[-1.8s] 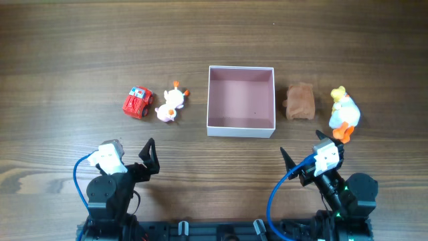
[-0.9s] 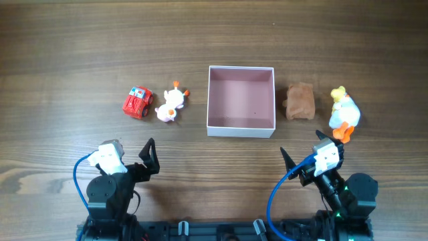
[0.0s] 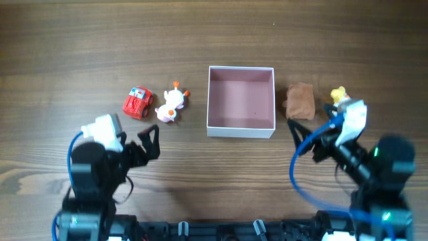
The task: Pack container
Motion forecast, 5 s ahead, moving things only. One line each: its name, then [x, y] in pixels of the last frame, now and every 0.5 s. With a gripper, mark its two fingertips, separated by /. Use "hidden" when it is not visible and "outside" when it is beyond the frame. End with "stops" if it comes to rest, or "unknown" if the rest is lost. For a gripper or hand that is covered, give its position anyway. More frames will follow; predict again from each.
brown plush toy: [300, 102] [300, 102] [299, 102] [272, 88] [237, 87] [226, 92] stops
white and yellow plush duck: [344, 114] [344, 114] [344, 114] hidden [344, 114] [344, 114] [340, 104] [330, 80] [266, 87] [250, 89] [250, 88]
robot's left gripper: [126, 131]/[156, 125] [123, 116]/[154, 105] stops
robot's right gripper: [292, 117]/[324, 103] [294, 86]/[323, 90] [286, 97]/[308, 103] [286, 74]/[293, 75] [219, 88]/[232, 87] [221, 76]/[249, 74] [346, 98]/[372, 120] [341, 92]/[346, 95] [253, 86]/[259, 87] [242, 73]/[259, 74] [247, 64]/[251, 64]

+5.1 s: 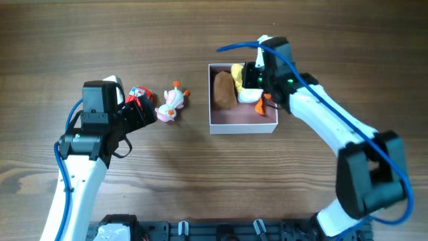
small pink and white toy duck: [172, 103] [172, 103] [172, 103] [172, 103] [172, 103] [172, 103] [172, 103] [189, 87] [243, 74] [255, 109] [250, 117]
robot's left gripper: [120, 117]/[151, 105] [120, 117]/[151, 105] [120, 117]/[151, 105] [120, 117]/[151, 105] [120, 117]/[151, 105] [128, 113]/[157, 104] [133, 90]/[162, 91] [167, 110]/[175, 111] [235, 82]/[235, 82] [249, 99]/[254, 109] [221, 72]/[244, 100]
robot's right gripper: [243, 70]/[246, 70] [244, 81]/[246, 81] [248, 79]/[259, 78] [234, 80]/[235, 80] [231, 67]/[247, 64] [331, 78]/[353, 102] stops

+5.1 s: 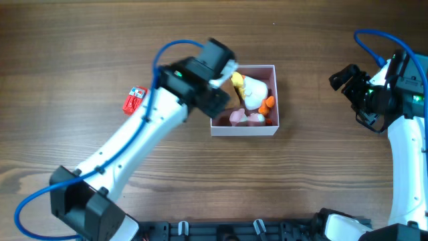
white box with pink interior: [244, 100] [244, 100] [244, 100] [244, 100] [244, 100] [244, 100] [244, 100] [249, 115] [248, 121] [242, 114] [239, 110]
brown plush toy: [226, 92] [226, 92] [226, 92] [226, 92] [226, 92] hidden hidden [229, 121] hidden hidden hidden
white and yellow plush duck: [254, 92] [254, 92] [254, 92] [254, 92] [254, 92] [254, 92] [254, 92] [257, 104] [256, 109] [252, 103] [250, 99]
small pink and white toy duck: [249, 118] [249, 118] [249, 118] [249, 118] [249, 119] [249, 120] [249, 120] [255, 135] [255, 141] [248, 134] [244, 131]
red toy truck: [138, 102] [138, 102] [141, 100] [148, 97] [193, 91] [244, 107] [240, 108] [244, 126] [246, 133] [242, 126] hidden
robot's left gripper: [193, 79]/[218, 101] [124, 108]/[152, 107] [129, 111]/[149, 112] [131, 105]/[148, 106] [202, 81]/[218, 94] [232, 92]/[244, 117] [234, 77]/[254, 103] [237, 112]/[239, 114] [234, 100]/[248, 115] [218, 75]/[233, 87] [231, 122]/[243, 135]

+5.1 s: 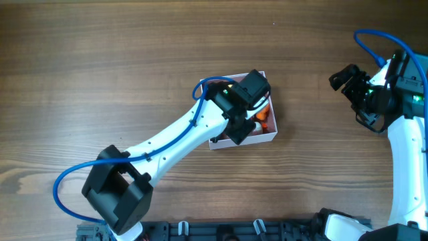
robot's left gripper: [230, 121]/[242, 134] [220, 117]/[234, 126] [220, 117]/[234, 127] [217, 92]/[241, 110] [224, 112]/[237, 121] [217, 119]/[233, 131] [221, 94]/[241, 109] [230, 108]/[235, 112] [218, 99]/[238, 113] [147, 65]/[191, 73] [120, 62]/[166, 65]

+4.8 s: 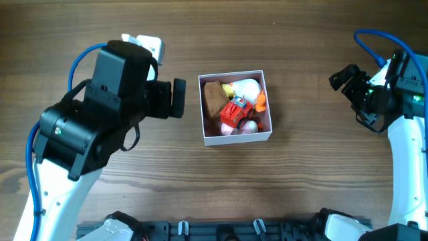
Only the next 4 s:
robot's left gripper: [138, 77]/[182, 85] [81, 110]/[125, 103] [103, 146]/[139, 141] [117, 154]/[149, 150] stops
robot's right gripper: [331, 78]/[354, 102] [331, 78]/[354, 102] [331, 78]/[354, 102] [331, 78]/[354, 102] [331, 78]/[354, 102] [323, 102]/[360, 110] [312, 134]/[345, 140] [308, 137]/[340, 143] [308, 137]/[340, 143]

